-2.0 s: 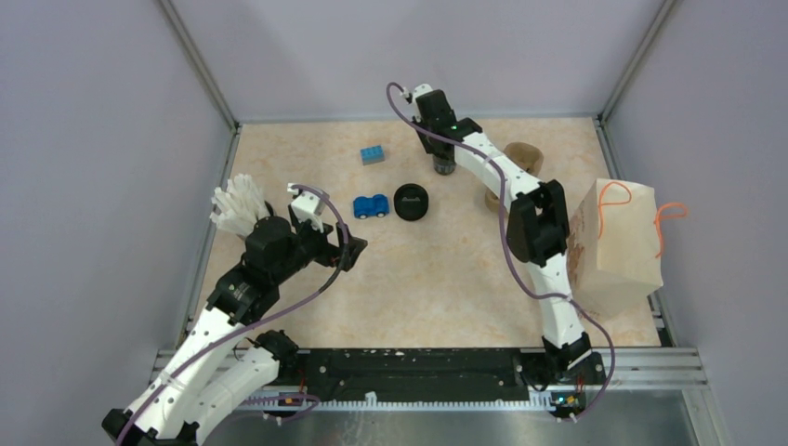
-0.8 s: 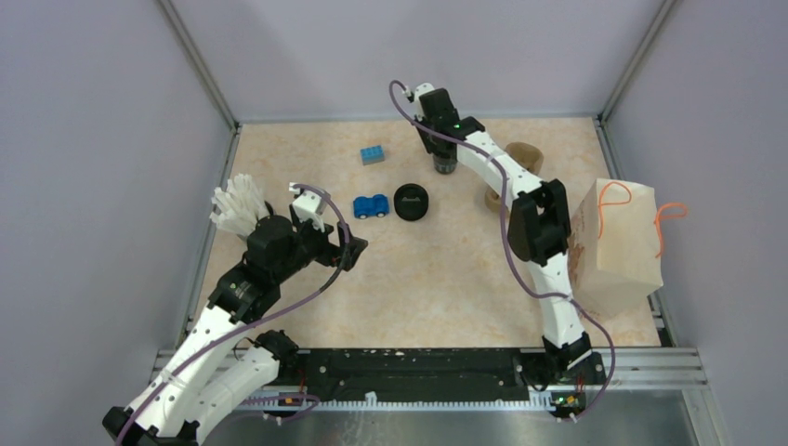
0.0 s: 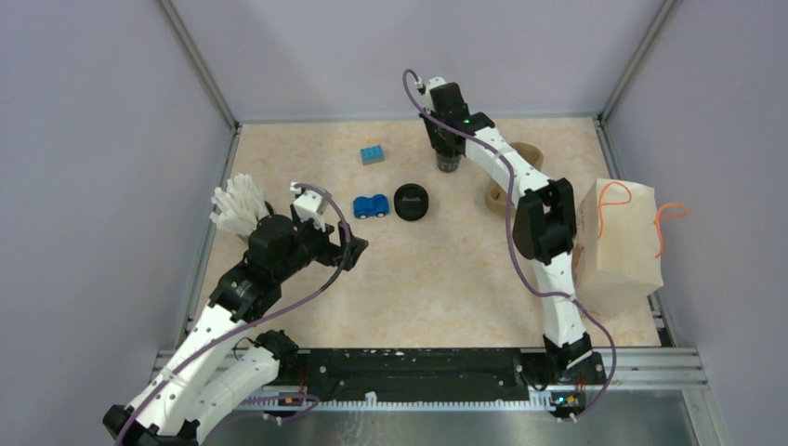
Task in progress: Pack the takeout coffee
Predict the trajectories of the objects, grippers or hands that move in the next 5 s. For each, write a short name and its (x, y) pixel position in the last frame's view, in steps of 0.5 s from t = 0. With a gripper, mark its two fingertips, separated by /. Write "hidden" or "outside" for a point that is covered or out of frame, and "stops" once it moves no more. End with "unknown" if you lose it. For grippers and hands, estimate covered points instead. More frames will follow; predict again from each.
dark coffee cup: (448, 144) (448, 144) (448, 144) (448, 144) (448, 144) (446, 140) (442, 137) (442, 137) (443, 136) (446, 132) (451, 125)
stack of black cups: (448, 149) (448, 149) (448, 149) (448, 149) (448, 149) (443, 156) (436, 160) stops
robot's right gripper: (435, 138)/(435, 138) (434, 139)/(436, 138) (434, 139)/(436, 138) (434, 139)/(436, 138) (435, 138)/(436, 138) (442, 128)/(443, 127) (446, 125)/(447, 125) (451, 115)/(454, 114) (439, 122)/(455, 114) (436, 135)/(449, 129) (441, 135)/(442, 135)

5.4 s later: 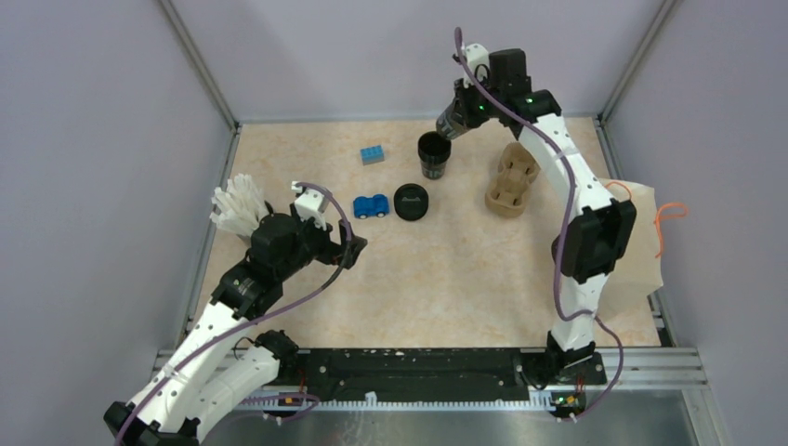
dark coffee cup: (454, 120) (445, 196) (444, 255) (445, 267) stops
robot's left gripper: (334, 228)/(365, 240) (320, 223)/(353, 234) (305, 220)/(341, 229) stops
robot's right gripper: (449, 119)/(450, 118) (433, 193)/(434, 192) (430, 264)/(431, 263) (428, 274)/(433, 270) (425, 224)/(432, 221) (429, 203)/(436, 201) (421, 192)/(428, 191) (422, 193)/(428, 192) (424, 194)/(429, 193) (428, 192)/(428, 192) (429, 176)/(430, 176)

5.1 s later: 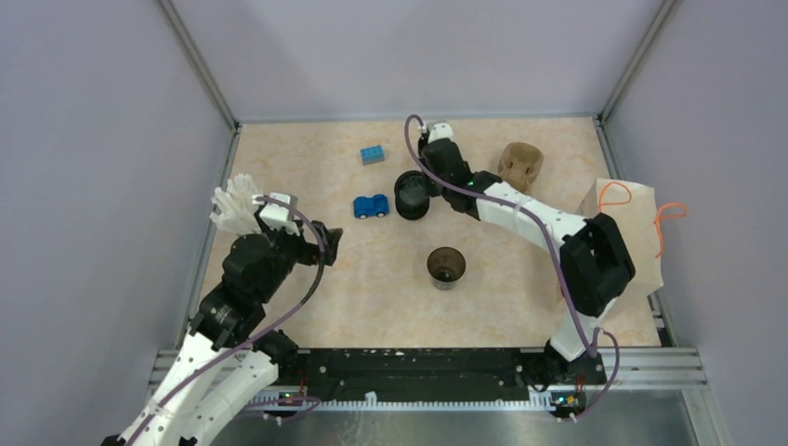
black cup lid: (412, 190) (421, 213) (420, 229) (418, 244) (416, 249) (416, 246) (410, 258) (398, 318) stops
robot's left gripper: (304, 221)/(340, 228) (350, 226)/(373, 250) (367, 227)/(376, 264) (399, 238)/(399, 273) (420, 255)/(416, 276) (424, 260)/(424, 265) (421, 241)/(426, 248) (398, 229)/(413, 236) (375, 292)/(391, 300) (375, 310)/(390, 318) (386, 315)/(388, 316)
robot's right gripper: (429, 179)/(430, 179) (440, 205)/(441, 205) (439, 228)/(440, 228) (436, 235)/(437, 235) (434, 238)/(434, 238) (435, 235)/(443, 234) (453, 238)/(471, 218) (440, 242)/(466, 213) (457, 236)/(483, 227) (467, 237)/(493, 231) (467, 237)/(493, 231)

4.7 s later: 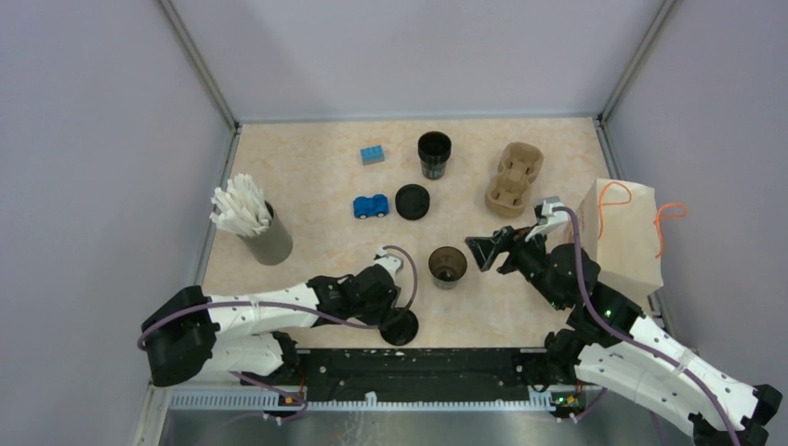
black cup lid: (398, 325) (401, 317) (407, 249) (409, 242) (406, 245) (402, 246) (406, 249) (418, 244) (441, 235) (448, 258) (447, 261)
robot's left gripper: (377, 312)/(391, 319) (388, 309)/(388, 309) (396, 244)/(396, 244) (402, 240)/(402, 240) (400, 242)/(400, 242) (401, 245)/(401, 245) (401, 246)/(401, 246) (402, 247)/(398, 242) (368, 226)/(387, 232) (340, 240)/(366, 256) (338, 250)/(363, 269)
robot's right gripper: (467, 237)/(493, 231) (462, 238)/(489, 228) (440, 265)/(461, 225) (425, 282)/(442, 235) (403, 269)/(426, 223) (398, 265)/(421, 220) (394, 265)/(413, 224) (406, 267)/(427, 226) (427, 244)/(452, 225) (441, 268)/(473, 257) (434, 266)/(467, 253)

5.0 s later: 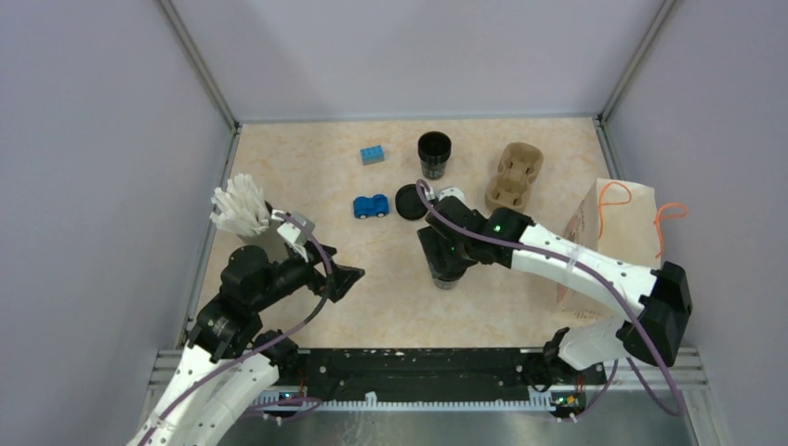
robot's left gripper: (338, 250)/(363, 269) (337, 250)/(362, 269) (337, 250)/(363, 269) (378, 259)/(394, 265) (408, 262)/(422, 265) (424, 258)/(435, 261) (426, 258)/(436, 261) (430, 259)/(436, 261) (433, 259)/(438, 261) (426, 267)/(440, 270) (417, 266)/(433, 271)
robot's right gripper: (435, 266)/(468, 254) (435, 269)/(469, 255) (434, 265)/(468, 251) (462, 245)/(479, 242) (455, 247)/(466, 245) (458, 256)/(467, 254) (456, 258)/(464, 256) stops

